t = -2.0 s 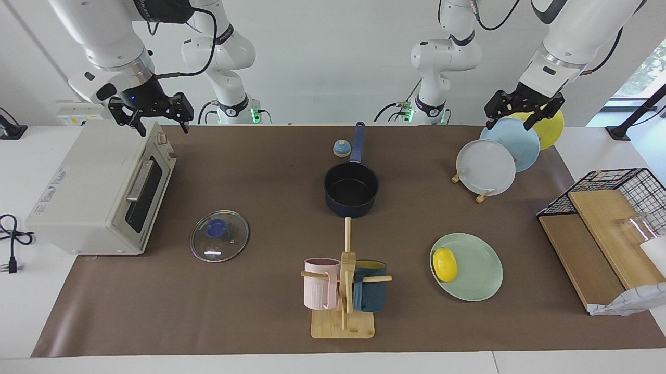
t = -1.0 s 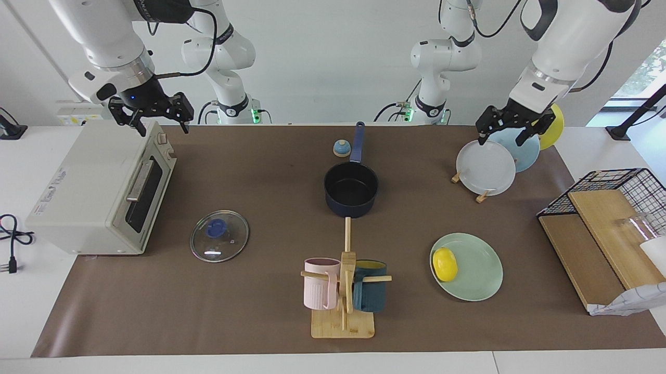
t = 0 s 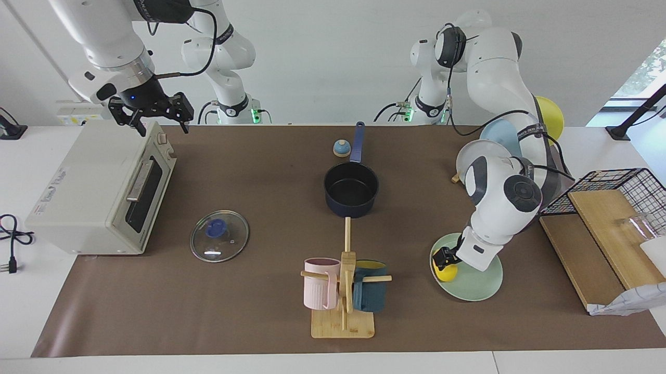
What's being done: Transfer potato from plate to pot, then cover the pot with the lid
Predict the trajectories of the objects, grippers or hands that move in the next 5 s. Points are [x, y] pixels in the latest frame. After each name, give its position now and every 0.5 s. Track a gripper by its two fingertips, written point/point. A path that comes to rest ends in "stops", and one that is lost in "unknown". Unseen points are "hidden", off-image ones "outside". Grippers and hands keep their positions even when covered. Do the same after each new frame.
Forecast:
yellow potato: [444, 265] [446, 266] [447, 267] [451, 260] [453, 223] [404, 171] [361, 166] [354, 175] [352, 182] [350, 187] [351, 188]
robot's left gripper: [442, 268]/[472, 263] [438, 272]/[467, 267] [437, 270]/[465, 265] [441, 270]/[460, 267] [450, 247]/[470, 244] [399, 172]/[419, 168] [346, 168]/[364, 165] [344, 179]/[361, 176] [342, 186]/[358, 184] [340, 192]/[357, 189] [341, 192]/[358, 190]
robot's right gripper: [146, 134]/[185, 131] [146, 134]/[186, 131] [159, 158]/[197, 154] [178, 197]/[214, 192] [192, 218]/[225, 212] [197, 226]/[229, 220] [199, 229]/[230, 223] [202, 234]/[232, 226] [202, 235]/[232, 226] [205, 235]/[229, 228] [207, 235]/[227, 229]

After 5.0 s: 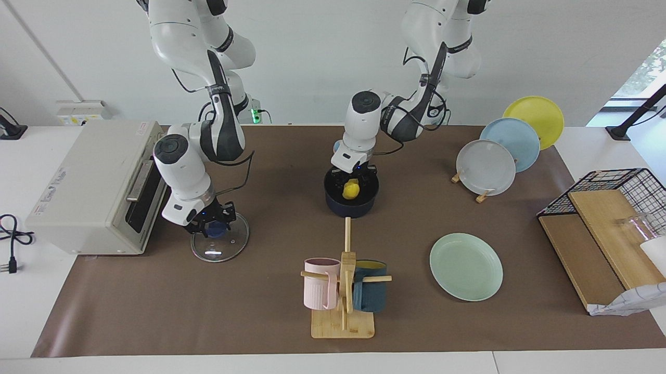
glass lid with blue knob: [220, 236] [224, 231] [243, 221] [278, 205] [318, 188] [344, 178] [356, 179] [354, 180] stops
robot's left gripper: [341, 192]/[358, 190] [338, 191]/[364, 188] [345, 187]/[373, 184] [383, 158]/[414, 155] [478, 143]/[514, 143] [487, 138]/[522, 138] [495, 122]/[532, 122] [490, 135]/[526, 134] stops
robot's right gripper: [207, 235]/[227, 229] [210, 231]/[231, 224] [234, 218]/[255, 213] [264, 203]/[286, 200] [311, 180]/[333, 179] [341, 170]/[362, 169] [346, 174]/[366, 174] [345, 175]/[365, 174] [342, 178]/[362, 178] stops

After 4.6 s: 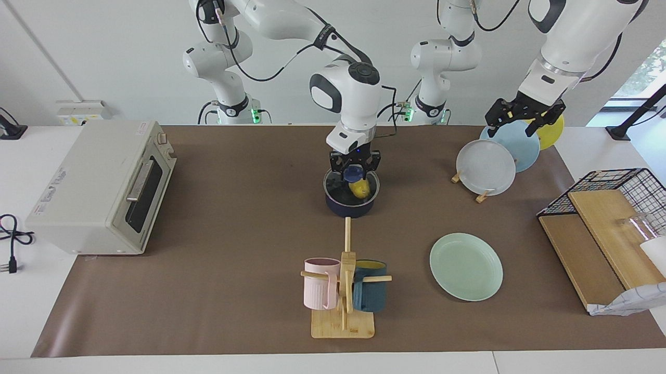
robot's left gripper: [493, 135]/[528, 134] [492, 133]/[527, 132] [492, 133]/[527, 132] [491, 133]/[527, 131] [495, 129]/[530, 127] [500, 113]/[537, 111] [494, 122]/[529, 120] [493, 126]/[528, 124] stops
robot's right gripper: [342, 180]/[362, 179] [343, 180]/[362, 179] [342, 180]/[362, 179] [342, 179]/[361, 179] [342, 178]/[362, 178] [342, 178]/[362, 178] [341, 178]/[363, 178] [328, 175]/[359, 175] [258, 170]/[294, 170] [189, 144]/[228, 142] [170, 144]/[208, 143]

